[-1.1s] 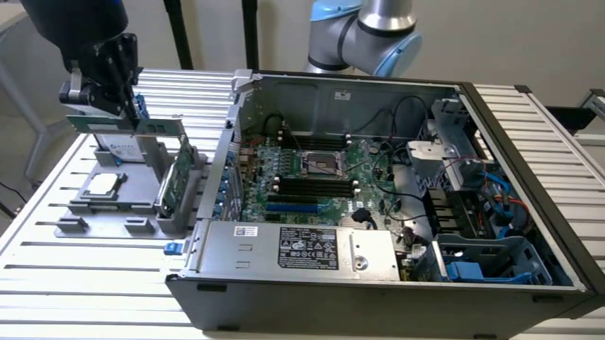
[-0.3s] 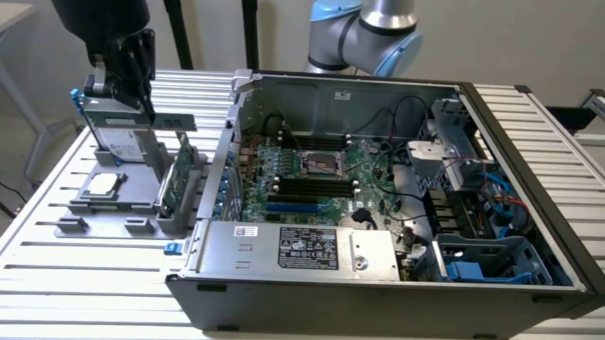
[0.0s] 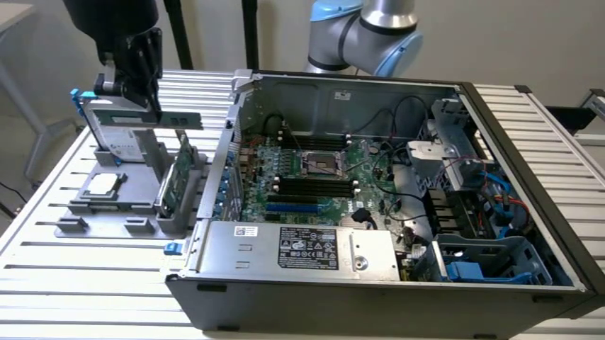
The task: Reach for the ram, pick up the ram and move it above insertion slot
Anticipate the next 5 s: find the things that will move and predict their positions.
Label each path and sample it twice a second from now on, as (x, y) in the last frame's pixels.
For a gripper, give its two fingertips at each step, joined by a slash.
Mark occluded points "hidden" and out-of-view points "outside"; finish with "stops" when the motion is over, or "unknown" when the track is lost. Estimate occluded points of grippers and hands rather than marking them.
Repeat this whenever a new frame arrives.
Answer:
green RAM stick: (148, 119) (161, 117) (174, 115) (187, 113) (200, 111) (214, 110) (227, 108) (241, 107) (255, 106) (269, 105) (285, 105)
gripper: (161, 118)/(160, 120) (174, 116)/(173, 118) (188, 114)/(187, 116) (201, 113)/(200, 115) (214, 111)/(214, 113) (227, 109)/(226, 111) (240, 108)/(239, 110) (253, 106)/(252, 108) (266, 105)/(266, 107) (281, 104)/(281, 106) (297, 103)/(297, 105)

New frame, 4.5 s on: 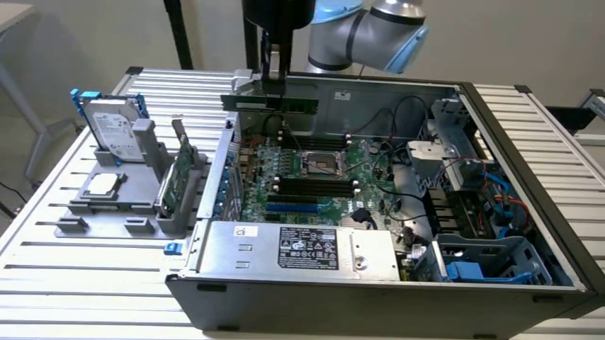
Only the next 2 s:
green RAM stick: (269, 105) (285, 105) (300, 106) (316, 106) (325, 107)
gripper: (281, 104)/(281, 106) (297, 103)/(297, 105) (313, 103)/(313, 105) (329, 105)/(329, 107) (340, 107)/(340, 109)

